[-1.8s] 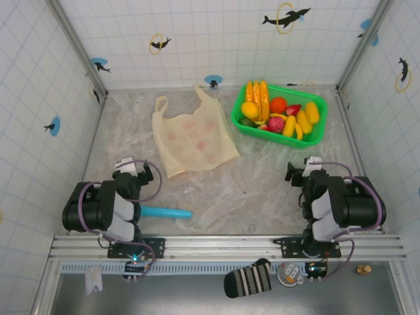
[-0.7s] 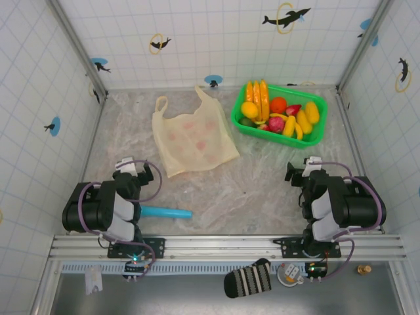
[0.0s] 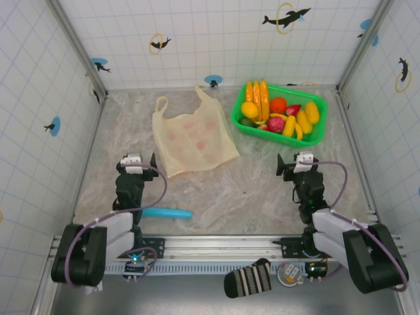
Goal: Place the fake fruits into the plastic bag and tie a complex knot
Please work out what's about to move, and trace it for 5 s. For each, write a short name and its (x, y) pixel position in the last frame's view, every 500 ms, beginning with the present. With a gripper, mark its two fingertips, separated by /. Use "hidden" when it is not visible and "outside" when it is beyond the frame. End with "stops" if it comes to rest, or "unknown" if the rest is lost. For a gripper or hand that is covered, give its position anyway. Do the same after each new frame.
translucent plastic bag with fruit print: (194, 138) (194, 138) (194, 138) (194, 138) (189, 116) (187, 104) (198, 144) (194, 150) (193, 149) (198, 145) (200, 141)
robot's left gripper: (129, 155)/(153, 154) (138, 126)/(164, 123) (145, 120)/(166, 110) (147, 128)/(161, 119) (164, 120)/(164, 120) (190, 98)/(190, 98) (207, 176)/(207, 176) (205, 183)/(205, 183) (205, 182)/(205, 182) (201, 153)/(210, 171) (190, 163)/(208, 174)
robot's right gripper: (279, 154)/(303, 152) (223, 147)/(248, 133) (220, 144)/(238, 140) (217, 147)/(234, 143) (222, 136)/(233, 133) (240, 112)/(254, 111) (267, 120)/(283, 121) (254, 126)/(268, 126) (253, 123)/(255, 122) (251, 118)/(251, 118) (251, 108)/(251, 108)

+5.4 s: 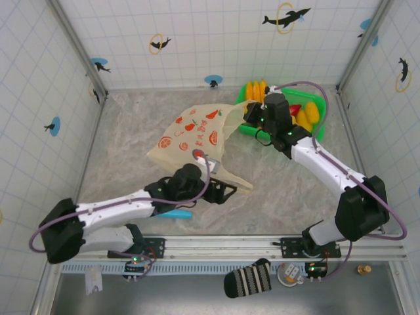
translucent plastic bag with fruit print: (199, 140) (200, 140) (201, 141) (203, 140) (208, 133) (212, 126) (211, 121) (205, 128) (204, 136) (206, 143) (209, 150)
robot's left gripper: (219, 182)/(234, 188) (242, 191)/(258, 196) (249, 185)/(264, 193) (252, 184)/(266, 193) (258, 181)/(263, 185) (253, 177)/(253, 177) (196, 146)/(196, 146) (175, 144)/(175, 144) (182, 144)/(183, 144) (183, 137)/(183, 137) (189, 121)/(189, 121)
robot's right gripper: (249, 105)/(249, 105) (250, 105)/(250, 105) (251, 104)/(251, 104) (254, 104)/(254, 104) (254, 107)/(254, 107) (267, 108)/(267, 108) (272, 110)/(272, 110) (244, 141)/(244, 141) (234, 133)/(251, 126) (245, 125)/(263, 123) (247, 108)/(266, 111)

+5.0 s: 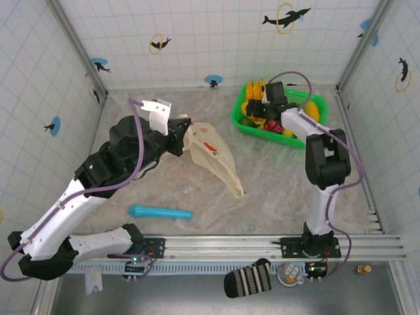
translucent plastic bag with fruit print: (209, 150) (209, 151) (207, 150) (204, 149) (191, 151) (174, 152) (172, 151) (176, 150) (183, 146) (187, 148) (188, 146)
yellow lemon: (249, 110) (251, 110) (234, 121) (210, 142) (199, 158) hidden hidden hidden (200, 140) (194, 139) (193, 138)
robot's left gripper: (189, 121)/(190, 121) (190, 121)/(190, 121) (189, 122)/(189, 122) (186, 130)/(186, 130) (185, 150)/(185, 150) (187, 153)/(187, 153) (186, 151)/(187, 151) (167, 137)/(168, 137) (154, 123)/(155, 123) (177, 132)/(177, 132) (177, 130)/(177, 130)
robot's right gripper: (247, 108)/(265, 110) (243, 107)/(254, 110) (244, 89)/(256, 91) (206, 158)/(216, 152) (185, 162)/(194, 155) (169, 146)/(182, 140) (164, 144)/(176, 139) (190, 129)/(212, 126) (196, 122)/(219, 116) (193, 126)/(209, 120) (230, 95)/(242, 95)

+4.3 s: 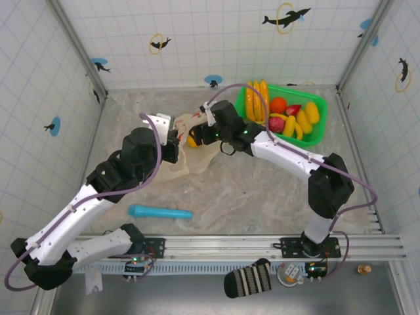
red pomegranate: (276, 124) (276, 124) (276, 124) (276, 124) (276, 124) (276, 125) (269, 104) (219, 118) (196, 150) (184, 148) (179, 138)
robot's right gripper: (190, 132)/(209, 125) (203, 114)/(214, 109) (271, 101)/(287, 106) (273, 111)/(288, 116) (268, 121)/(283, 125) (273, 123)/(285, 126) (268, 92)/(280, 97) (202, 120)/(212, 114) (189, 149)/(201, 143) (165, 140)/(182, 135) (174, 142)/(188, 137)

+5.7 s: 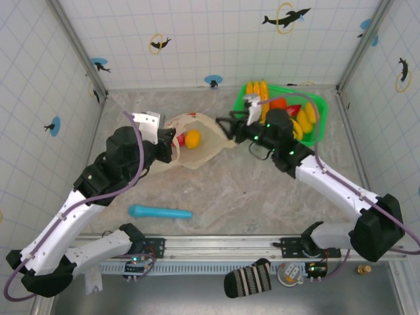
orange: (278, 105) (278, 105) (277, 106) (276, 106) (279, 102) (247, 107) hidden hidden hidden hidden hidden
robot's right gripper: (216, 120)/(229, 115) (266, 107)/(282, 112) (273, 99)/(288, 105) (271, 103)/(285, 108) (275, 100)/(288, 105) (243, 98)/(256, 98) (201, 149)/(211, 137) (176, 150)/(187, 142) (155, 152)/(169, 144) (169, 141)/(182, 133) (194, 132)/(206, 122)

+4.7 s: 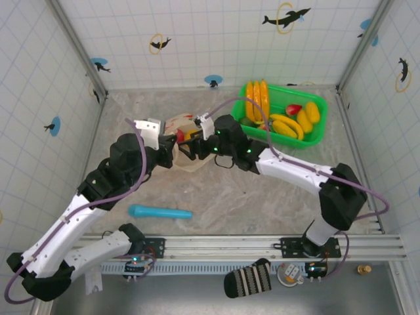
yellow oblong fruit: (312, 112) hidden hidden (312, 113) (310, 114) (308, 110) (255, 103) (199, 141) (180, 142) hidden hidden
robot's right gripper: (177, 145)/(191, 136) (231, 100)/(246, 95) (296, 98)/(315, 105) (307, 103)/(325, 109) (301, 107)/(316, 112) (302, 106)/(313, 110) (255, 96)/(265, 96) (189, 152)/(196, 144) (162, 138)/(171, 131) (160, 144)/(172, 136) (187, 138)/(197, 130)

